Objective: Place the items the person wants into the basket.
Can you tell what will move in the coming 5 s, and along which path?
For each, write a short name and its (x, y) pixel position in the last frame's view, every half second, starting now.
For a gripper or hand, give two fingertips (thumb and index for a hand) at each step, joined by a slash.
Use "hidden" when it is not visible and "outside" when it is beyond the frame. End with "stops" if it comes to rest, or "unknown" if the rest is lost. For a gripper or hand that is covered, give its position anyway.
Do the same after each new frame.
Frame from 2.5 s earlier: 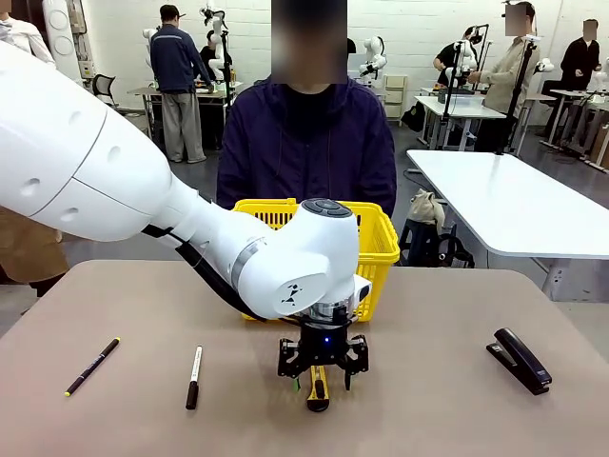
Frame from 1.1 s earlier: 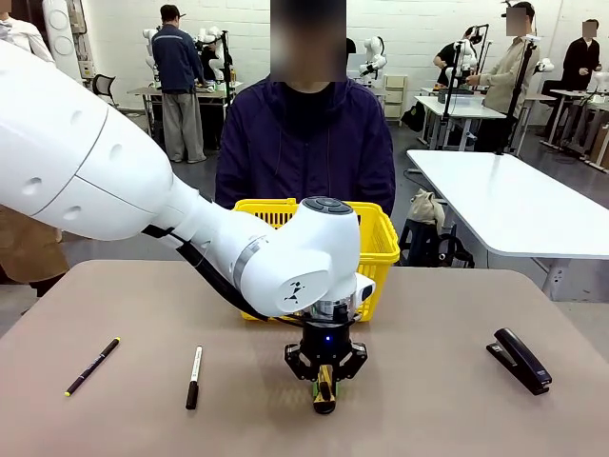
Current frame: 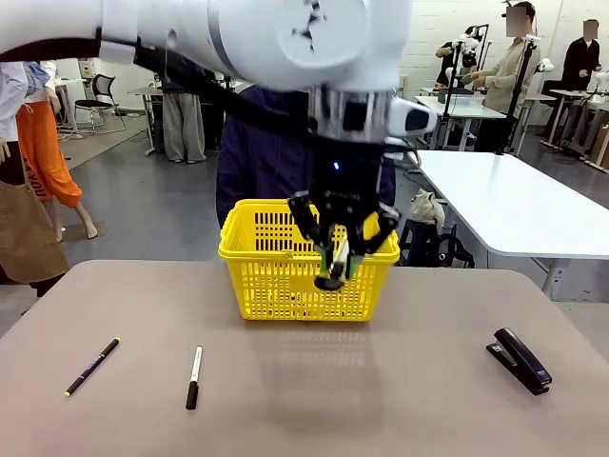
yellow and black utility knife: (336, 265) (303, 233) (289, 226) (291, 226) (292, 228) (292, 231) (293, 235) (295, 250) (297, 269) (295, 283) (293, 291)
robot's left gripper: (347, 272)/(328, 266) (307, 235)/(294, 229) (293, 231)/(280, 225) (295, 232)/(282, 226) (289, 220)/(279, 214) (277, 232)/(270, 225) (288, 242)/(281, 235) (297, 253)/(290, 246) (296, 261)/(289, 255) (300, 265)/(283, 250) (301, 265)/(283, 248)

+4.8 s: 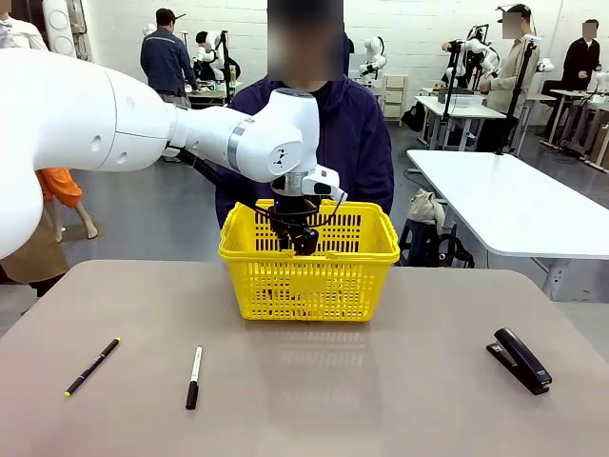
robot's left gripper: (299, 265)/(284, 252) (304, 263)/(281, 244) (305, 250)/(281, 231) (303, 201)/(269, 185) (265, 218)/(226, 199) (248, 237)/(209, 216) (250, 238)/(211, 217) (250, 238)/(211, 217) (204, 186)/(177, 177) (40, 165)/(33, 165) (7, 180)/outside

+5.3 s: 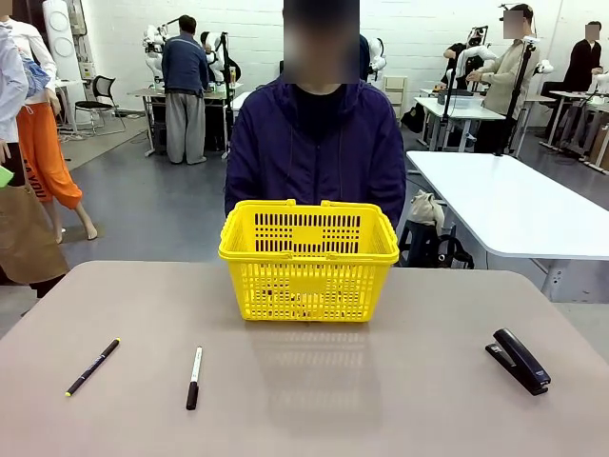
person's hand: outside outside (415, 214)/(425, 217) (459, 216)/(475, 221) (461, 262)/(484, 276) (460, 276)/(487, 292) (455, 274)/(483, 290) (455, 277)/(480, 294) (458, 279)/(482, 295) stops
robot's right gripper: outside outside outside outside outside outside (586, 261)/(577, 268) (563, 299)/(538, 311) (540, 315)/(512, 329) (535, 319)/(507, 333) (536, 318)/(508, 332)

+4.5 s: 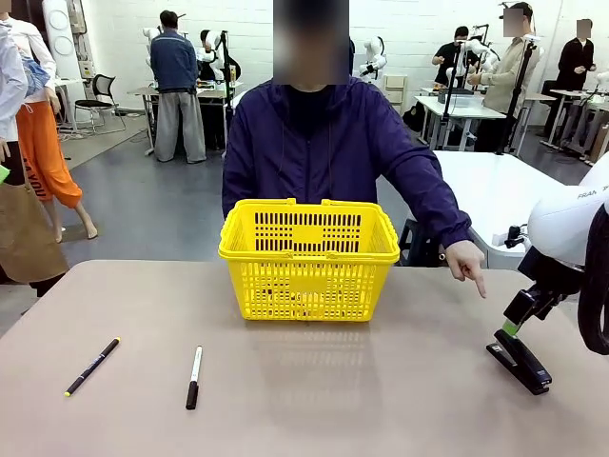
black stapler: (520, 362) (520, 362) (520, 362) (520, 362) (520, 362) (520, 362) (524, 358) (528, 346) (561, 268) (557, 241) (557, 239)
person's hand: (462, 281)/(484, 297) (461, 279)/(484, 296) (458, 278)/(481, 295) (459, 277)/(482, 295) (460, 279)/(482, 296) (460, 279)/(482, 296) (459, 278)/(480, 295) (455, 275)/(473, 293) (402, 250)/(410, 256) outside outside
robot's right gripper: (535, 319)/(507, 333) (536, 318)/(508, 332) (535, 321)/(507, 335) (527, 336)/(500, 350) (522, 339)/(496, 353) (520, 345)/(503, 356) (515, 350)/(506, 356) (519, 338)/(510, 343) (552, 255)/(541, 260) (549, 229)/(536, 232) (549, 228)/(537, 231)

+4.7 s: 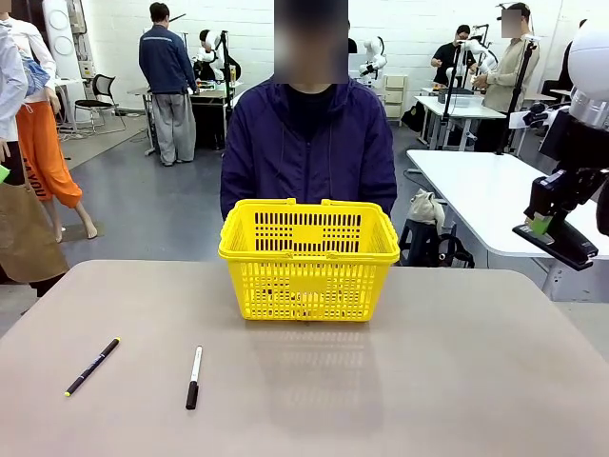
black stapler: (557, 239) (557, 239) (485, 208) (392, 186) (362, 195) (347, 210) (336, 223) (324, 242) (315, 270) (311, 287) (311, 294)
robot's right gripper: (549, 228)/(537, 232) (549, 228)/(537, 231) (498, 204)/(488, 209) (386, 172)/(380, 177) (335, 206)/(331, 212) (329, 217)/(326, 222) (329, 217)/(326, 223) (317, 238)/(314, 244) (303, 259)/(301, 267) (304, 250)/(300, 269) (303, 248)/(299, 269)

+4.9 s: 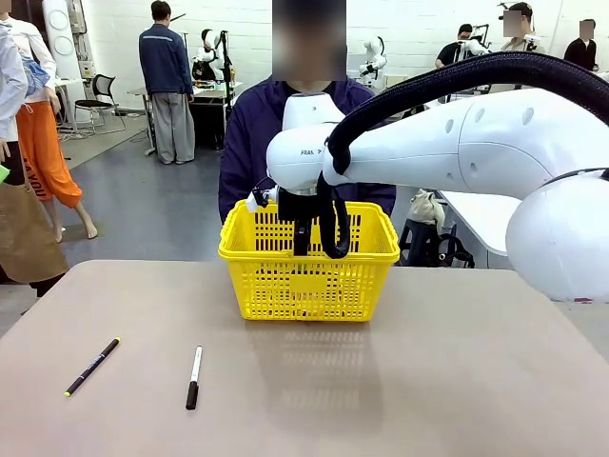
robot's right gripper: (303, 249)/(299, 269) (308, 241)/(303, 262) (385, 197)/(369, 222) (482, 276)/(457, 304) (494, 282)/(466, 306) (493, 283)/(465, 308) (493, 283)/(465, 308) (493, 283)/(465, 308) (513, 260)/(484, 283) outside outside

